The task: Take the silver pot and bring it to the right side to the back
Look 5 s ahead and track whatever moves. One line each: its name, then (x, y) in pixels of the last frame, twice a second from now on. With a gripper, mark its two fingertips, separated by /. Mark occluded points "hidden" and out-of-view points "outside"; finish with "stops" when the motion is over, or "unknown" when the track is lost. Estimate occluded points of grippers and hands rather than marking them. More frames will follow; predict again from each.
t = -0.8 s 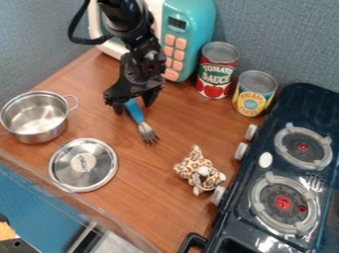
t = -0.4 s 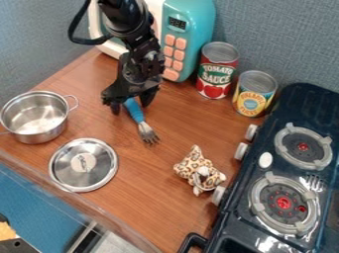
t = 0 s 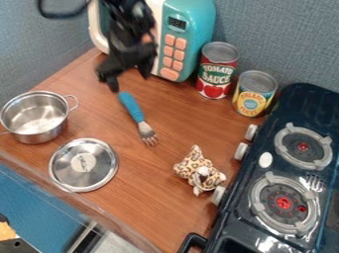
silver pot: (35, 117) (35, 117) (35, 117) (35, 117) (35, 117) (36, 114) (52, 96) (111, 75) (153, 85) (185, 103) (203, 114)
black robot gripper: (115, 92)/(146, 79) (56, 102)/(81, 77) (23, 138)/(44, 109) (17, 156)/(33, 126) (22, 153)/(34, 126) (29, 144)/(33, 131) (42, 126)/(45, 117) (95, 104)/(97, 96) (134, 111)/(137, 103) (165, 125)/(168, 117) (183, 134)/(186, 126)

